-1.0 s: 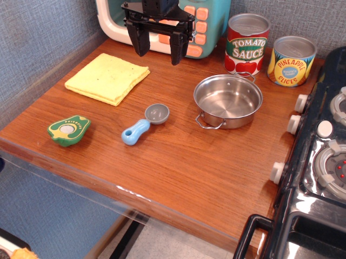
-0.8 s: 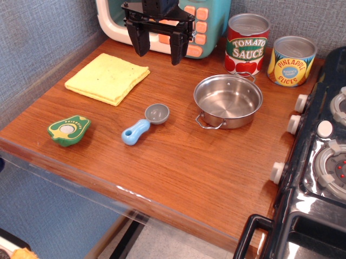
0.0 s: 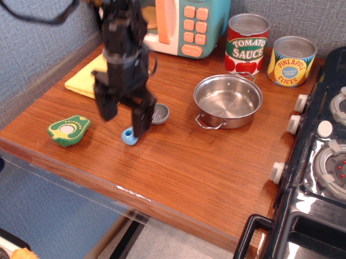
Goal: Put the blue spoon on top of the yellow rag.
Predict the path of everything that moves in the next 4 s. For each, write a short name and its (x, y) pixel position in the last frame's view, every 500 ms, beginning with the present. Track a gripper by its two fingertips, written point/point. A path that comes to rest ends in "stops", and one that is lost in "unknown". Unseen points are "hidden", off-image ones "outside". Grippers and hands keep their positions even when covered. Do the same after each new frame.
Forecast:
blue-handled spoon with gray bowl: (145, 124) (145, 124) (145, 124) (144, 123) (121, 88) (99, 70) (99, 71) (104, 74) (104, 74)
black robot gripper: (108, 119)/(138, 137) (112, 134)/(138, 152) (122, 132)/(141, 144) (123, 133)/(138, 142) (102, 98)/(117, 105) (80, 81)/(96, 86) (81, 76)/(98, 82) (84, 69)/(106, 77) (81, 62)/(112, 72)

